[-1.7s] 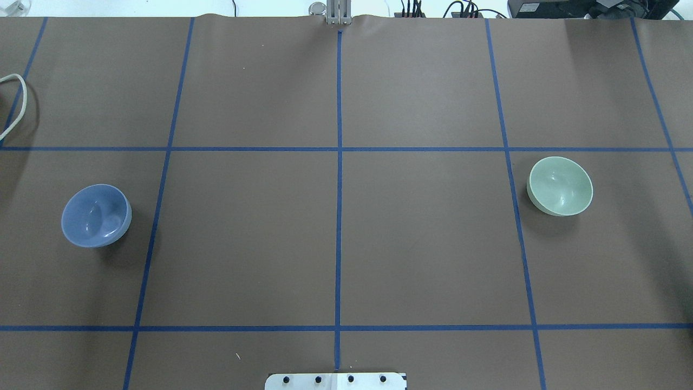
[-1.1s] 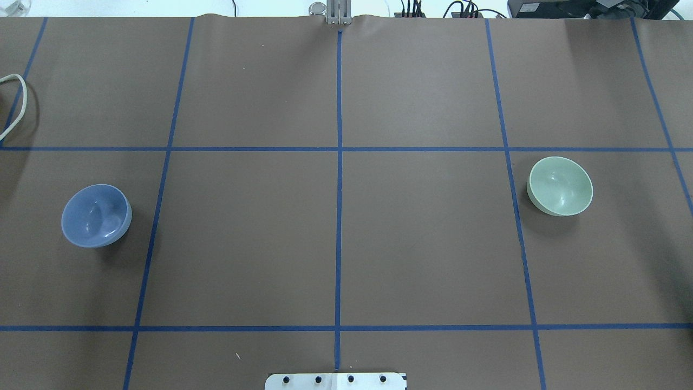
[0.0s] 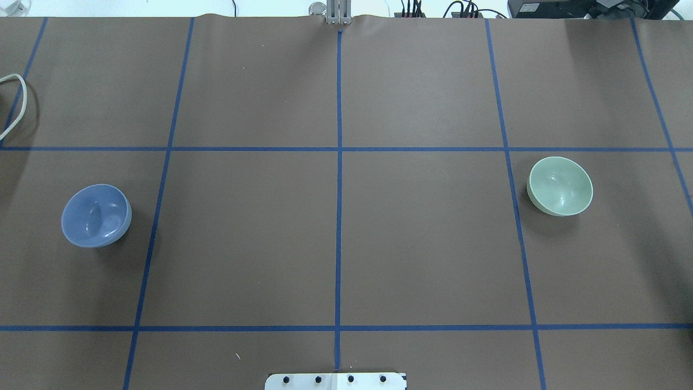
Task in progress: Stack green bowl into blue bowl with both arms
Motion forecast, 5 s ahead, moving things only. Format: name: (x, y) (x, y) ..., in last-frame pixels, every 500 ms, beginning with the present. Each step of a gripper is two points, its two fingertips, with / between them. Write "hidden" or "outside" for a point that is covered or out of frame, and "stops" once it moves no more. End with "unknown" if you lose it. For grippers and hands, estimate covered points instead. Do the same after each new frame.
robot's left gripper: outside outside outside outside outside outside outside outside outside outside/(21, 172) (45, 185)/(78, 193)
robot's right gripper: outside outside (688, 147)/outside (682, 146)/outside stops

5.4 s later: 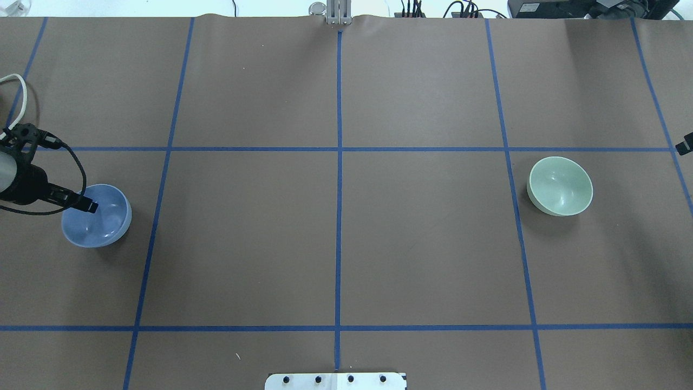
blue bowl: (96, 216) (105, 214) (138, 202) (222, 177) (325, 188) (350, 198) (348, 205) (342, 209) stops
robot's left gripper: (66, 197)/(95, 207) (86, 202)/(89, 203) (95, 196)/(97, 196) (185, 173)/(187, 173) (302, 186)/(304, 186) (327, 201)/(329, 201) (314, 204)/(316, 204) (311, 206)/(313, 206) (294, 198)/(317, 198) (201, 155)/(243, 155) (30, 113)/(72, 122)
robot's right gripper: (680, 150)/outside (680, 150)/outside (680, 150)/outside (680, 150)/outside (680, 150)/outside (679, 149)/outside (679, 148)/outside (679, 148)/outside (678, 148)/outside (665, 144)/outside (620, 140)/(659, 128)

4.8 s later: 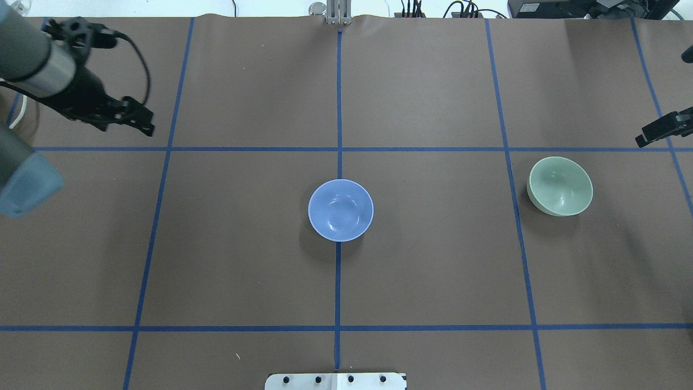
green bowl: (560, 186) (560, 186) (560, 186) (560, 186) (559, 186) (539, 163) (460, 142) (397, 150) (372, 173) (347, 196) (338, 205)
robot's left gripper: (106, 126)/(148, 132) outside outside outside outside outside outside stops
robot's right gripper: (639, 142)/(679, 132) (603, 145)/(641, 133) (578, 167)/(612, 153) (569, 182)/(595, 169) (581, 181)/(583, 180) (566, 161)/(569, 160) (492, 138)/(493, 139) (404, 170)/(406, 170) (377, 203)/(379, 203) (372, 207)/(374, 208) (368, 209)/(370, 209)

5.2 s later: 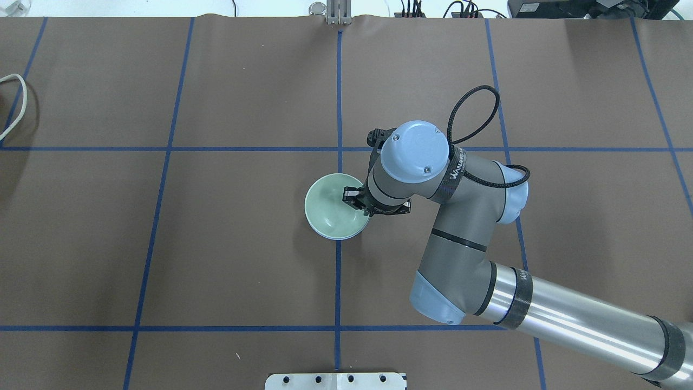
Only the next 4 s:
robot's right gripper: (368, 211)/(370, 211) (363, 209)/(375, 211) (376, 166)/(414, 171) (495, 100)/(536, 96) (623, 84)/(664, 76) outside outside stops

